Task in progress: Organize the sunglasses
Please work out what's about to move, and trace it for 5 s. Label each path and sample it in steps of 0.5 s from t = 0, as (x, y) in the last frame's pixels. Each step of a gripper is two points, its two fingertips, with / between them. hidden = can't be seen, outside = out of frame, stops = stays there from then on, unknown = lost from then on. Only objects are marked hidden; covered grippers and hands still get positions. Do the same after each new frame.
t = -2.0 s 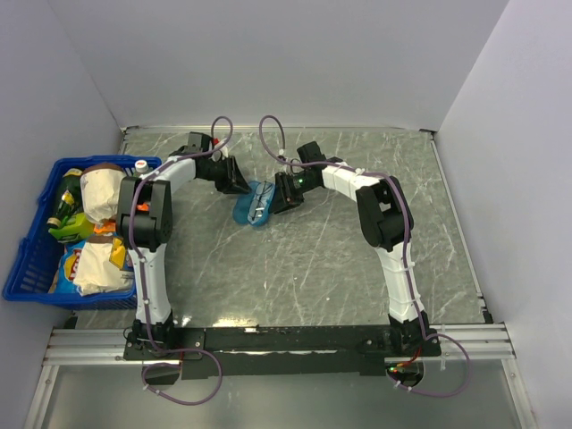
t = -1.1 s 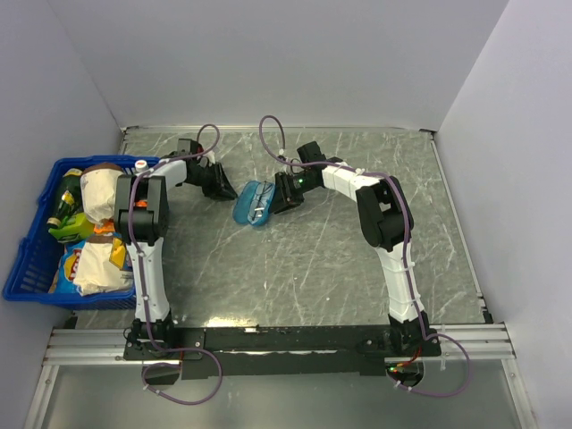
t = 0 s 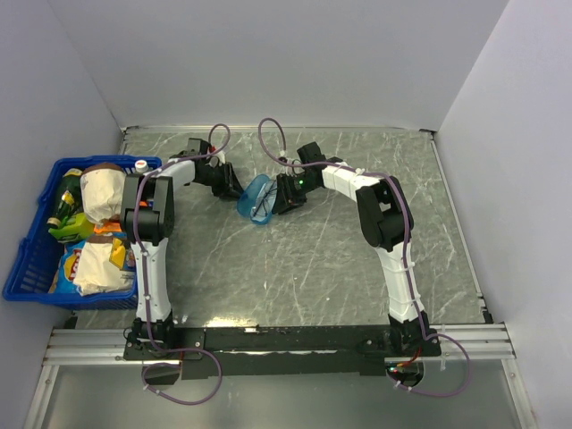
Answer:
blue glasses case: (258, 199) (261, 200) (263, 201) (264, 201) (265, 201) (269, 202) (272, 201) (273, 200) (271, 201) stops
robot's left gripper: (244, 198)/(247, 196) (246, 189)/(249, 187) (251, 190)/(254, 188) (252, 190)/(255, 188) (255, 190)/(258, 188) (261, 188)/(264, 187) (265, 195)/(268, 194) (257, 196)/(261, 195) stops

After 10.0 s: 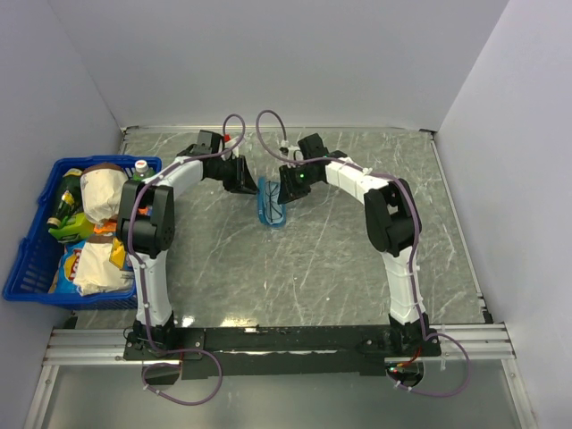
robot's left gripper: (257, 193)/(259, 192) (257, 193)/(260, 192) (256, 195)/(261, 194) (258, 194)/(262, 192) (262, 195)/(266, 193) (266, 197)/(270, 195) (267, 196)/(272, 195) (270, 197)/(275, 195) (271, 200)/(276, 199) (275, 201)/(280, 200) (273, 202)/(281, 200)

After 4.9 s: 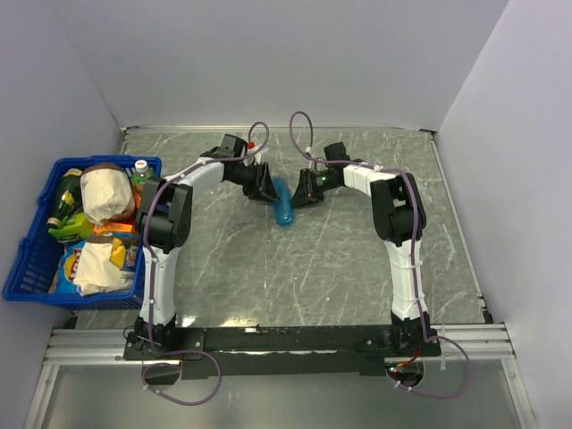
robot's right gripper: (289, 206)/(291, 207) (287, 206)/(291, 207) (288, 203)/(297, 206) (291, 202)/(299, 205) (295, 200)/(302, 205) (296, 198)/(304, 204) (301, 194)/(309, 203) (300, 192)/(307, 201) (295, 194)/(302, 203) stops

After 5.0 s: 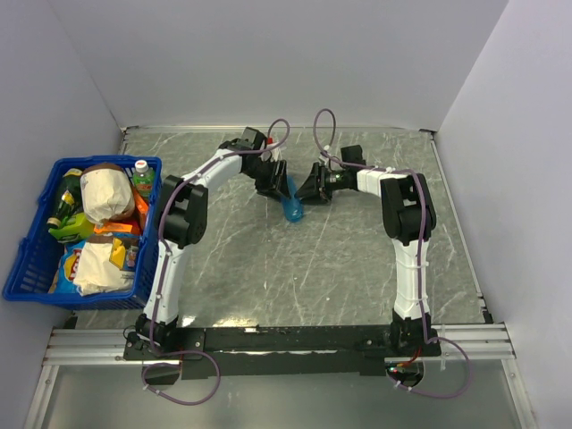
robot's right gripper: (294, 196)/(300, 201) (295, 198)/(299, 201) (295, 198)/(297, 200) (295, 196)/(297, 197) (294, 195)/(301, 198) (299, 186)/(305, 189) (293, 188)/(299, 192) stops

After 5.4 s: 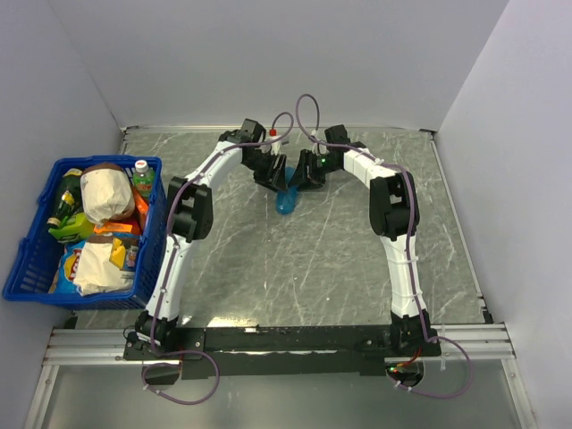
robot's left gripper: (277, 191)/(287, 192) (280, 191)/(288, 193) (279, 191)/(287, 192) (279, 191)/(287, 192) (268, 186)/(281, 186) (266, 183)/(280, 183) (259, 172)/(271, 170) (265, 186)/(275, 183) (257, 176)/(268, 174) (250, 180)/(260, 178) (247, 178)/(257, 177)
robot's right gripper: (290, 186)/(298, 190) (289, 185)/(298, 189) (293, 185)/(297, 187) (294, 184)/(304, 187) (308, 172)/(319, 175) (318, 154)/(330, 156) (320, 185)/(331, 186) (311, 195)/(323, 194) (296, 211)/(308, 207) (270, 198)/(280, 192) (265, 213)/(274, 207)

